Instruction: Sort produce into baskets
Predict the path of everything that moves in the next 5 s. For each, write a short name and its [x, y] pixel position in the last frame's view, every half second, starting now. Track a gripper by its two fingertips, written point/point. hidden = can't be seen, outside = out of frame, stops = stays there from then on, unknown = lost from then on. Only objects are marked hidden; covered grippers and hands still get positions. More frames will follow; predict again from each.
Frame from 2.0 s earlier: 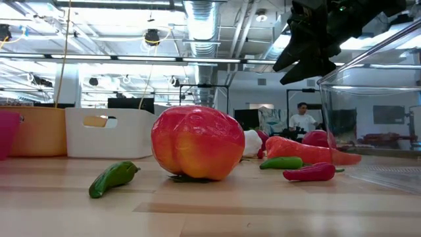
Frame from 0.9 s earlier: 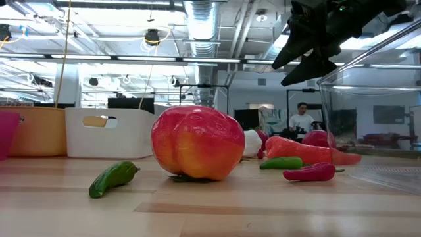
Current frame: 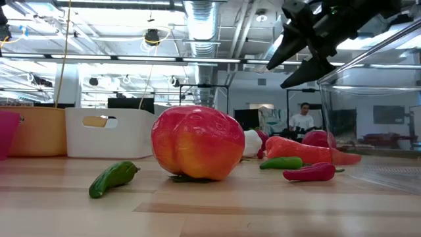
robot's left gripper: outside outside [1, 53]/outside [1, 53]/outside [1, 53]/outside [1, 53]/outside [2, 53]/outside [6, 52]/outside [6, 52]/outside [11, 52]/outside [12, 51]/outside
robot's right gripper: [266, 69]/[281, 89] [248, 52]/[262, 68] [250, 57]/[265, 73] [251, 60]/[266, 75] [252, 60]/[267, 76] [252, 63]/[267, 79] [243, 65]/[259, 80] [242, 59]/[254, 73] [243, 64]/[260, 75] [243, 106]/[262, 110] [245, 128]/[264, 128]

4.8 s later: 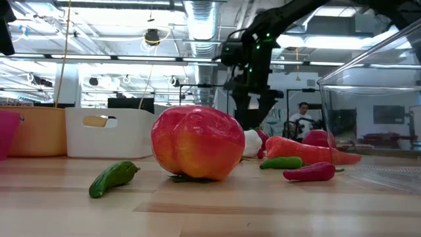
small round red fruit: [259, 141] [259, 141] [259, 142] [260, 142] [232, 110] [175, 60] [133, 14] hidden hidden hidden hidden
robot's left gripper: [11, 51]/outside [15, 51]/outside [16, 51]/outside [17, 50]/outside [18, 50]/outside [28, 37]/outside [69, 22]/outside outside outside outside outside
robot's right gripper: [241, 122]/[260, 124] [244, 128]/[265, 128] [246, 142]/[267, 141] [248, 141]/[266, 140] [225, 106]/[243, 111] [169, 49]/[187, 68] outside/[144, 19] outside/[139, 11] outside outside outside

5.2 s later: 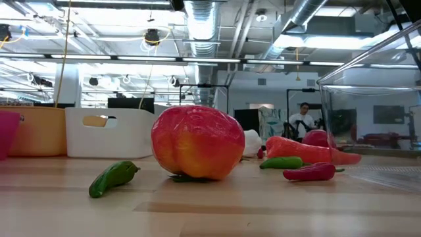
small round red fruit: hidden hidden [100, 0] [72, 6] hidden hidden hidden hidden hidden hidden hidden
robot's left gripper: outside outside outside [54, 36]/[29, 18] outside outside outside outside outside [10, 64]/outside [18, 63]/outside
robot's right gripper: outside outside outside/[141, 18] [155, 2]/[173, 41] [167, 23]/[185, 54] [167, 23]/[185, 54] [167, 23]/[185, 54] [180, 37]/[196, 62] [225, 79]/[239, 84] [257, 73]/[266, 75] [297, 82]/[306, 85]

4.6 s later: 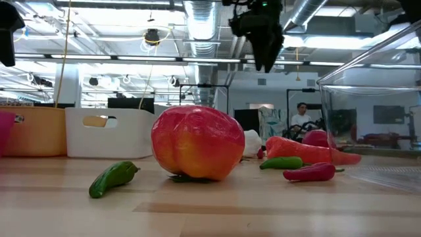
round red fruit: [319, 144] [319, 144] [319, 144] [317, 140] [313, 135] [286, 93] [247, 30] hidden hidden hidden hidden
robot's left gripper: [11, 64]/outside [19, 63]/outside [20, 62]/outside [24, 61]/[2, 43] [33, 58]/[14, 40] [78, 31]/[65, 7] outside outside outside outside outside
robot's right gripper: [263, 71]/[271, 73] [303, 89]/[313, 90] [316, 122]/[321, 118] [323, 154]/[323, 143] [323, 156]/[323, 147] [287, 106]/[294, 111] [229, 10]/[233, 39] outside/[211, 10] outside outside outside

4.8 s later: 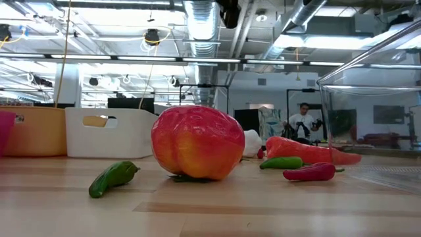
round red fruit: hidden hidden hidden hidden hidden [118, 12] [18, 58] hidden hidden hidden hidden
robot's left gripper: outside outside outside outside outside [126, 20]/[116, 2] [1, 69]/outside outside outside outside outside
robot's right gripper: outside outside outside outside outside/[185, 2] outside/[191, 26] outside/[191, 27] stops

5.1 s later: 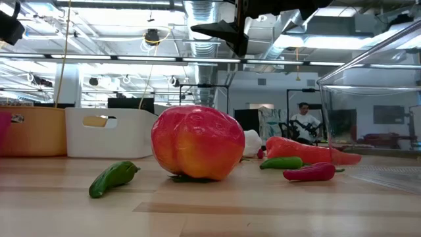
robot's left gripper: outside outside outside outside [23, 57]/[2, 30] [40, 47]/[19, 14] [43, 47]/[23, 15] [44, 47]/[23, 15] [46, 47]/[27, 15] [46, 48]/[27, 17] [44, 55]/[24, 30]
robot's right gripper: outside/[193, 31] outside/[193, 31] outside/[193, 31] outside/[193, 30] outside/[193, 18] outside/[193, 13] outside/[195, 18] outside/[199, 32] outside/[210, 8] outside/[220, 3] [184, 15]/[196, 47]

